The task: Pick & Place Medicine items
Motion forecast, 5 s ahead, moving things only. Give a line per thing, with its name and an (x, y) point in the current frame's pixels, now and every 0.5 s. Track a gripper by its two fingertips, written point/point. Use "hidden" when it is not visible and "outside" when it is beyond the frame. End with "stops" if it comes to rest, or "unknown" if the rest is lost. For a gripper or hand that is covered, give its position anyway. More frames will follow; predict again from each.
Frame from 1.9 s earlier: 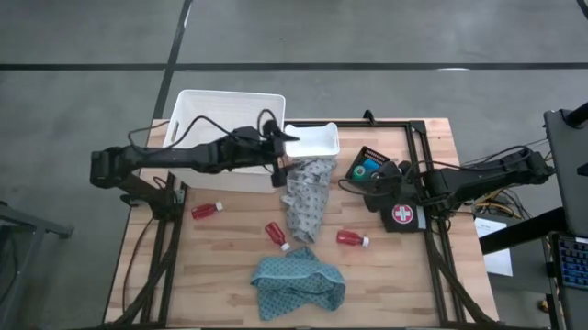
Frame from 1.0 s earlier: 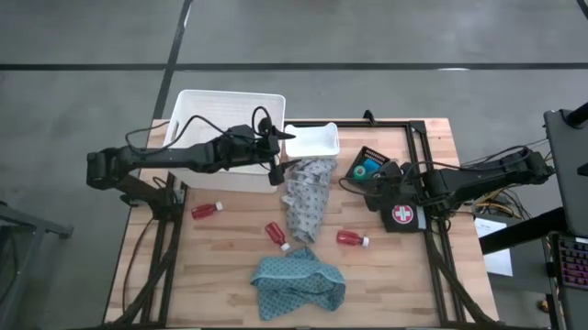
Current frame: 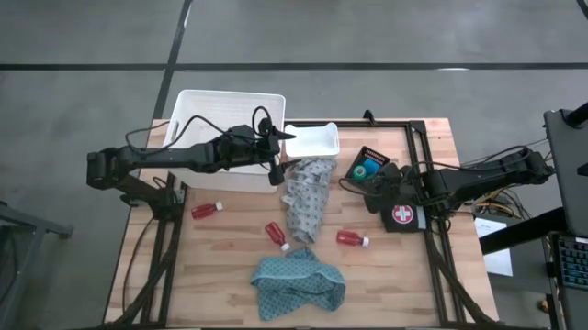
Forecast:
robot's right gripper: (372, 184)/(372, 184) (374, 181)/(375, 181) (369, 181)/(369, 181) (364, 183)/(364, 183) (362, 183)/(364, 181) (360, 183)/(366, 179) (358, 180)/(365, 176) (356, 175)/(361, 170) (346, 179)/(350, 173) (335, 198)/(337, 192) (334, 221)/(336, 214)

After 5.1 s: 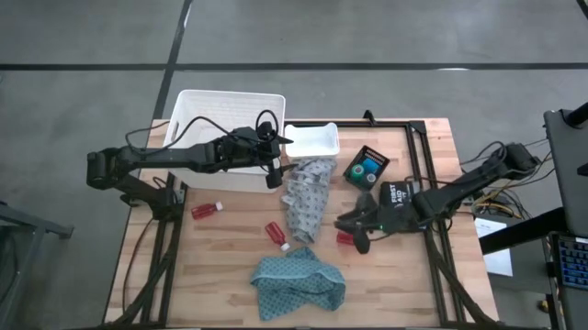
red bottle with white cap: (352, 238) (352, 238) (352, 238) (352, 238) (352, 238) (352, 239) (350, 241) (347, 246) stops
robot's right gripper: (335, 226)/(337, 219) (350, 242)/(353, 236) (363, 246)/(367, 236) (363, 246)/(367, 234) (362, 247)/(367, 232) (363, 245)/(367, 234) (362, 244)/(365, 237) (356, 253)/(359, 245) (356, 254)/(360, 246) (358, 253)/(362, 244) (360, 253)/(363, 240)

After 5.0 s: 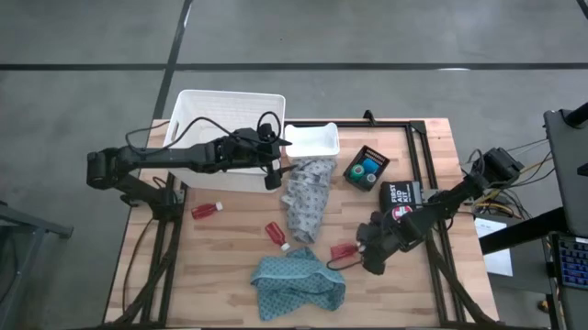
red bottle with white cap: (346, 250) (346, 250) (346, 250) (346, 250) (345, 250) (344, 239) (341, 213) (335, 185) (329, 157) (328, 144) (325, 139)
robot's right gripper: (360, 253)/(363, 240) (356, 252)/(355, 235) (355, 254)/(355, 237) (356, 253)/(356, 239) (355, 251)/(355, 244) (353, 252)/(354, 245) (346, 212)/(350, 206) (337, 179)/(342, 173) (327, 160)/(331, 153) (329, 162)/(332, 157) (333, 145)/(336, 139)

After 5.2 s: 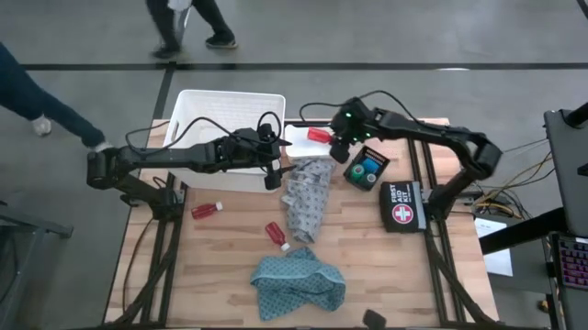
red bottle with white cap: (322, 137) (312, 139) (313, 147) (313, 148) stops
robot's right gripper: (330, 144)/(332, 138) (319, 145)/(322, 139) (320, 154)/(322, 148) (320, 154)/(322, 148) (319, 155)/(322, 149) (319, 155)/(322, 149) (318, 158)/(323, 146) (317, 154)/(323, 141) (318, 146)/(323, 131) (312, 156)/(319, 141) (311, 170)/(319, 153)

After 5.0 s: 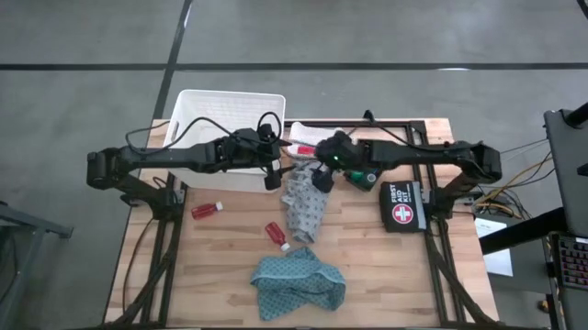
robot's right gripper: (311, 170)/(319, 153) (307, 191)/(316, 174) (302, 210)/(310, 192) (295, 225)/(304, 209) (290, 234)/(300, 216) (285, 242)/(295, 225) (278, 244)/(288, 227) (276, 245)/(286, 228) (278, 248)/(287, 231) (280, 249)/(290, 233) (282, 246)/(289, 234)

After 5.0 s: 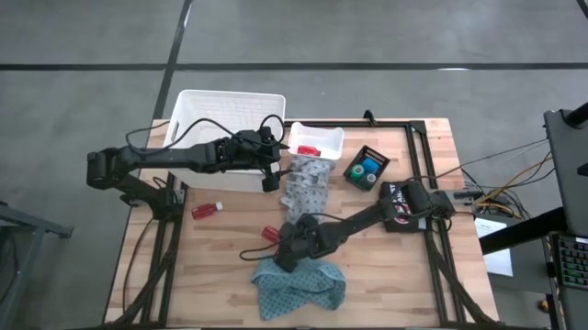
red bottle with white cap: (276, 237) (276, 236) (277, 237) (274, 232) (284, 226) (302, 218) (317, 202) (323, 173) (323, 159) (321, 149) (318, 142)
robot's right gripper: (282, 246)/(289, 234) (284, 243)/(287, 237) (284, 243)/(287, 237) (281, 239)/(284, 232) (291, 236)/(294, 229) (309, 224)/(313, 216) (325, 210)/(327, 203) (329, 181)/(331, 174) (333, 159)/(334, 153) (325, 159)/(327, 153) (322, 146)/(324, 141)

